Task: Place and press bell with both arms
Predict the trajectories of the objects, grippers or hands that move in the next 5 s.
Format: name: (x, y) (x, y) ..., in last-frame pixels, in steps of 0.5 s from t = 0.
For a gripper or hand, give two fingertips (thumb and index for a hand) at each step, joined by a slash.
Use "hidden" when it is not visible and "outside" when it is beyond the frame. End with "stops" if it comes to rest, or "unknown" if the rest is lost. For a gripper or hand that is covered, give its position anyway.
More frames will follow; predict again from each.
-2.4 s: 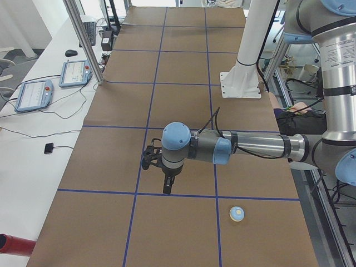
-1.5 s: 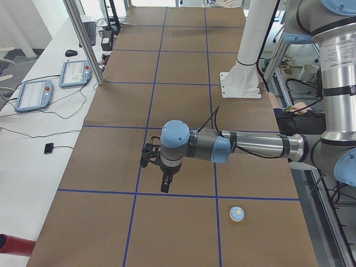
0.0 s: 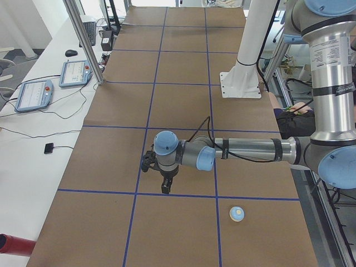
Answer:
small blue bell: (237, 214) (237, 214) (237, 214) (237, 214) (237, 214) (237, 214) (237, 214) (238, 214) (239, 212) (237, 205) (222, 183)
robot's left gripper: (168, 190)/(173, 172) (196, 205)/(199, 187) (219, 216)/(222, 198) (231, 223)/(233, 205) (234, 222)/(236, 204) (236, 224)/(238, 205) (237, 224)/(239, 205) (238, 222)/(239, 206) (237, 220)/(239, 207) (239, 213)/(242, 200) (228, 187)/(231, 175)

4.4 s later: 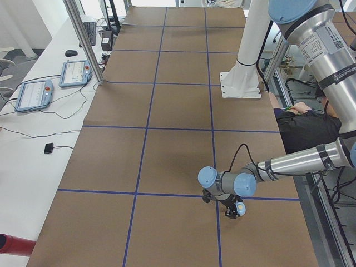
small blue bell: (240, 209) (225, 187) (209, 164) (184, 133) (166, 107) (163, 93) (162, 84) (164, 83) (164, 84) (165, 84) hidden
hand on the right: (293, 107)/(290, 110) (293, 107)/(290, 110) (293, 107)/(290, 110) (293, 107)/(290, 110) (293, 107)/(290, 110) (293, 107)/(290, 110) (294, 106)/(294, 107) (296, 103)/(300, 101) (296, 104)/(299, 102) stops
robot's left gripper: (239, 216)/(241, 203) (233, 192)/(236, 180) (199, 165)/(202, 153) (173, 132)/(176, 122) (164, 102)/(166, 94) (163, 89)/(163, 83) (164, 87)/(163, 81) (166, 86)/(166, 81) (168, 86)/(168, 79) (163, 83)/(163, 74) (153, 91)/(154, 81)
robot's right gripper: (183, 6)/(182, 2) (183, 6)/(182, 2) (183, 6)/(181, 2) (181, 6)/(180, 2) (179, 6)/(178, 2) (179, 6)/(178, 2) (179, 6)/(178, 2) (179, 6)/(178, 2) (179, 6)/(178, 2) (177, 6)/(176, 2) (170, 12)/(169, 8)

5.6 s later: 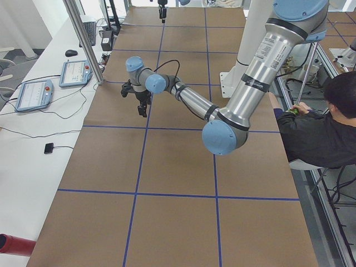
robot's left gripper: (145, 123)/(150, 112) (142, 161)/(150, 146) (158, 196)/(165, 177) (167, 199)/(173, 179) stops
robot's right gripper: (163, 27)/(161, 23) (164, 44)/(161, 39) (161, 60)/(159, 54) (162, 77)/(161, 72) (163, 79)/(163, 79) (164, 80)/(164, 80) (164, 80)/(164, 80) (164, 80)/(164, 80) (164, 80)/(164, 80) (163, 79)/(163, 79) (159, 71)/(159, 67)

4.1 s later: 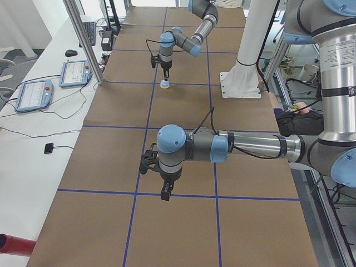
robot's left gripper: (168, 197)/(174, 177) (168, 198)/(174, 178) (168, 199)/(174, 179) (170, 195)/(174, 174) (171, 190)/(174, 169) (172, 195)/(175, 174) (173, 191)/(175, 170) (173, 192)/(176, 170) stops
robot's right gripper: (164, 80)/(164, 80) (163, 78)/(163, 78) (157, 65)/(157, 60) (153, 38)/(151, 32) (158, 14)/(155, 9) (171, 4)/outside (174, 5)/(173, 1) stops

